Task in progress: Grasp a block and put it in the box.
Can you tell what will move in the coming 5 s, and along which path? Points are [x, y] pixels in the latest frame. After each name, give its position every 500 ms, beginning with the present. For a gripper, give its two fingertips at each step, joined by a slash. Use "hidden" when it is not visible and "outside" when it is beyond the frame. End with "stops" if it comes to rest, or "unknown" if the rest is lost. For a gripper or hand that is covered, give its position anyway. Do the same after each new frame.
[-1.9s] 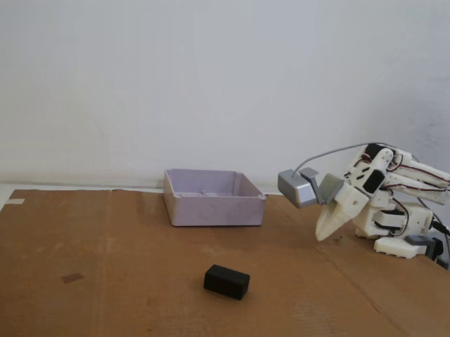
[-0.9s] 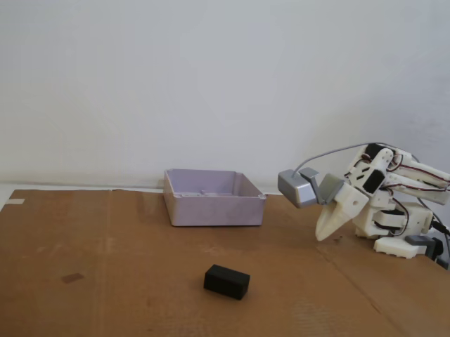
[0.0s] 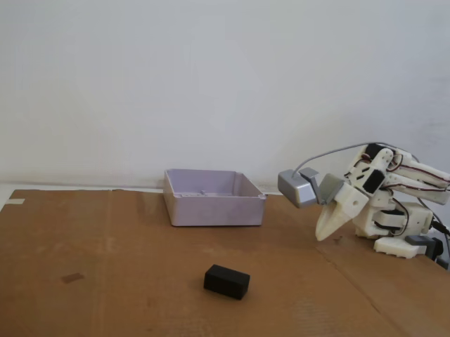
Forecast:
gripper: [317, 237]/[317, 237] [317, 237]/[317, 237] [315, 237]/[315, 237] [295, 214]/[295, 214] [288, 210]/[288, 210] [272, 216]/[272, 216] [268, 226]/[268, 226] [254, 244]/[254, 244] [231, 236]/[231, 236] [226, 233]/[226, 233] [238, 245]/[218, 225]

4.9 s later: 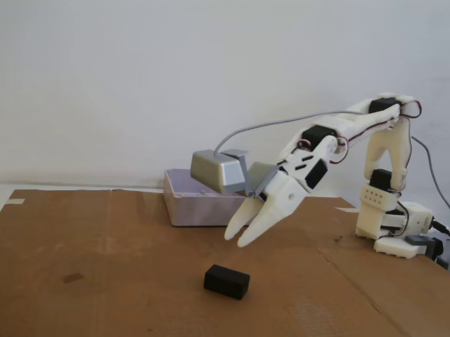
gripper: [235, 243]/[220, 227] [250, 261]/[214, 230] [250, 261]/[211, 225] [239, 268]/[199, 230] [242, 275]/[192, 232] [243, 287]/[192, 247] [237, 295]/[186, 253] [231, 291]/[181, 249] [224, 291]/[185, 257] stops

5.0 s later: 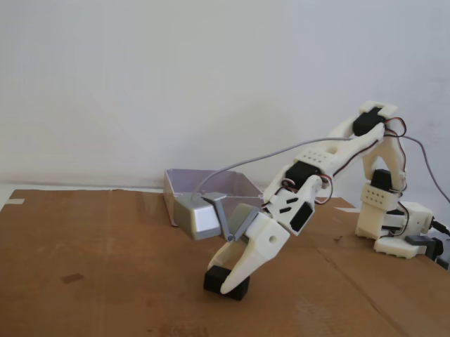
black block: [226, 282] [226, 282] [228, 284] [231, 284] [234, 284] [235, 276] [217, 221] [197, 172] [191, 149] [197, 149] [205, 169]
gripper: [225, 292]/[186, 258] [224, 293]/[190, 264] [224, 293]/[193, 267] [228, 296]/[213, 285] [228, 296]/[214, 286] [229, 283]/[215, 272] [209, 219]/[198, 205] [185, 160]/[178, 147] [181, 145]/[177, 133] [189, 146]/[186, 135] [197, 168]/[191, 157]

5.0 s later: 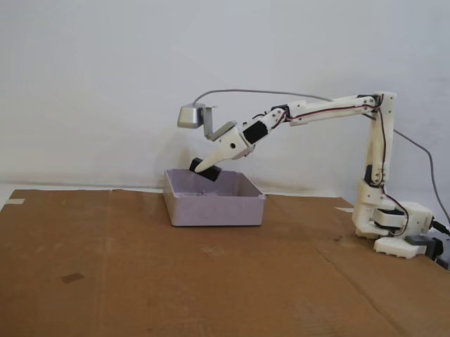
black block: [205, 169] [220, 165] [226, 175] [227, 181] [224, 186] [222, 191] [223, 193] [221, 196] [219, 202] stops
gripper: [197, 168]/[191, 157] [212, 162]/[207, 151] [215, 169]/[210, 158] [218, 182]/[212, 172] [215, 185]/[209, 175] [213, 191]/[207, 181] [214, 193]/[207, 183] [214, 193]/[207, 183] [212, 190]/[199, 170] [211, 189]/[198, 168] [207, 167]/[197, 143]

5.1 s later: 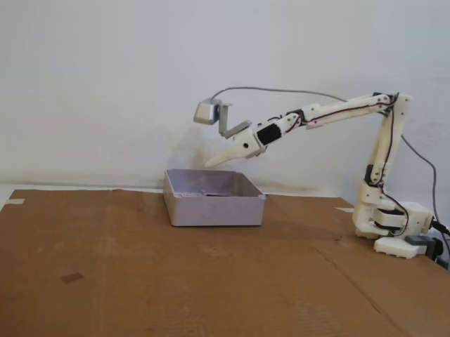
gripper: [207, 160]/[198, 136] [218, 138]/[214, 127] [233, 119]/[233, 119] [235, 130]/[235, 130] [256, 127]/[256, 127] [268, 141]/[268, 141] [275, 158]/[275, 158] [277, 165]/[277, 165] [278, 173]/[278, 173] [280, 178]/[280, 178] [287, 200]/[287, 200]

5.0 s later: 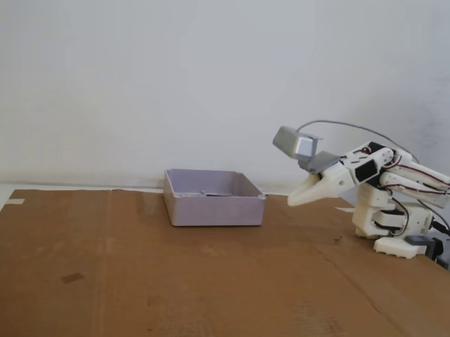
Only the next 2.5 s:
gripper: [287, 200]/[287, 200] [299, 220]/[299, 220] [311, 231]/[311, 231] [315, 233]/[315, 233] stops

